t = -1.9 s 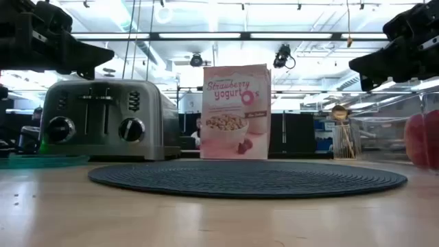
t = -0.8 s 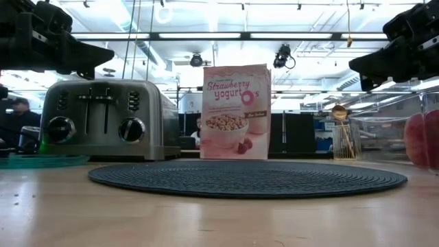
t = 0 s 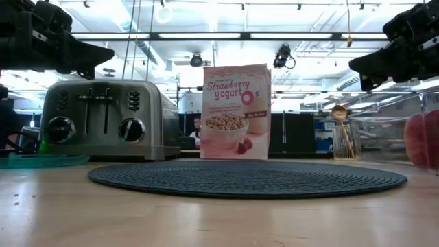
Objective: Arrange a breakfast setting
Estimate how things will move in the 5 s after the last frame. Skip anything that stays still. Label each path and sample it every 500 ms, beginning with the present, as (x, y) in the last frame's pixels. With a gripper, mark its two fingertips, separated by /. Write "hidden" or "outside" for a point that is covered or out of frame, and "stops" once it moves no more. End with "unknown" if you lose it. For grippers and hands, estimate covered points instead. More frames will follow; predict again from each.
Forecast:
robot's left gripper: (115, 55)/(115, 55) (115, 40)/(114, 39) (105, 17)/(104, 16) outside outside (29, 101)/(28, 101) (54, 123)/(52, 125) (45, 141)/(49, 148) (47, 154)/(51, 162) (46, 161)/(48, 167) (43, 164)/(44, 167)

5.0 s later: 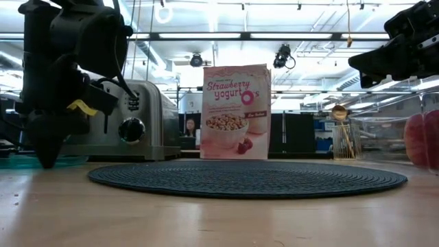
translucent teal plate: (34, 161) (34, 161) (34, 161) (40, 160) (58, 124) (106, 82) (124, 112) (142, 142) (151, 161) (148, 164) (145, 166)
robot's left gripper: (43, 164)/(44, 167) (40, 164)/(40, 167) (39, 165)/(40, 167) (49, 157)/(49, 157) (58, 108)/(58, 108) (33, 65)/(30, 65) (88, 133)/(86, 133) (85, 152)/(82, 153) (72, 166)/(66, 168) (86, 163)/(63, 169) (32, 89)/outside
robot's right gripper: (348, 58)/(347, 58) (348, 58)/(347, 58) (348, 58)/(347, 58) (348, 58)/(347, 58) (348, 58)/(347, 58) (344, 43)/(343, 44) (347, 35)/(346, 37) (348, 33)/(348, 34) (351, 29)/(350, 30) (353, 27)/(352, 29) (344, 33)/(343, 34)

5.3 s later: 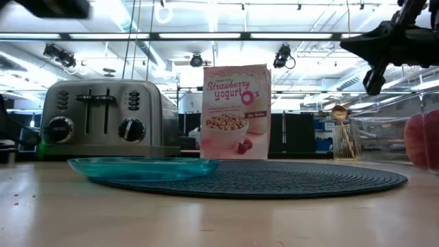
orange patterned bowl: hidden hidden hidden hidden hidden hidden hidden hidden (14, 103) (106, 103) (197, 101)
robot's left gripper: outside outside outside outside outside outside outside outside outside (90, 105)/(87, 105) (190, 104)/(189, 104)
robot's right gripper: (338, 41)/(338, 42) (338, 41)/(337, 42) (336, 42)/(335, 49) (336, 44)/(335, 50) (335, 46)/(334, 52) (335, 46)/(334, 52) (336, 45)/(334, 52) (336, 44)/(335, 51) (337, 42)/(335, 48) stops

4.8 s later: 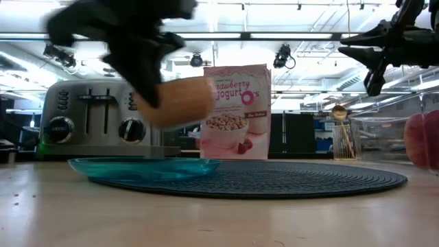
orange patterned bowl: (175, 103) (222, 102) (239, 120) (235, 137) (237, 147) stops
round dark woven placemat: (247, 178) (247, 178) (247, 178) (247, 178) (240, 178) stops
robot's left gripper: (162, 105)/(161, 105) (212, 102)/(210, 103) (225, 124)/(223, 125) (218, 142)/(217, 142) (216, 143)/(210, 145) (216, 131)/(210, 133) (199, 84)/(196, 83) (191, 40)/(190, 35) (188, 13)/(187, 5) outside outside
robot's right gripper: (338, 40)/(336, 46) (338, 40)/(336, 46) (338, 40)/(336, 47) (337, 41)/(336, 48) (337, 41)/(335, 48) (337, 41)/(335, 48) (331, 21)/(329, 28) outside outside outside outside

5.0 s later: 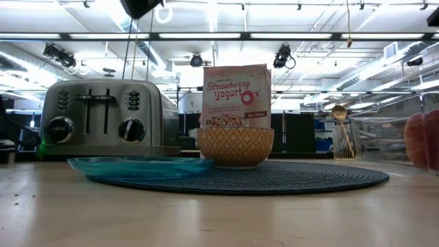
pink cereal box: (236, 113) (236, 113) (236, 113) (236, 113) (236, 113) (235, 112) (234, 111) (233, 111) (240, 88) (248, 59) (257, 31)
robot's left gripper: outside outside outside (219, 2)/outside (224, 32)/(234, 3) (203, 46)/(211, 29) (185, 51)/(196, 37) (149, 41)/(156, 34) (154, 37)/(160, 31) (184, 33)/(191, 20) (215, 34)/(222, 16)
robot's right gripper: outside outside outside/(354, 6) (290, 55)/(291, 58) (267, 83)/(270, 88) (255, 86)/(256, 91) (247, 87)/(248, 90) (246, 87)/(246, 87) (254, 69)/(254, 69) (277, 9)/(277, 9) outside

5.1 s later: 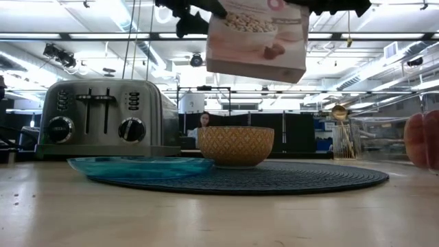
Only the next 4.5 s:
pink cereal box: (259, 25) (255, 23) (252, 19) (252, 15) (248, 3) (232, 1) (226, 1) (226, 1) (228, 1) (233, 1)
robot's left gripper: (219, 34)/(226, 15) (226, 24)/(231, 13) (231, 13)/(231, 11) (231, 10)/(231, 10) outside outside outside outside outside outside
robot's right gripper: outside outside outside outside outside outside/(284, 2) outside outside outside outside

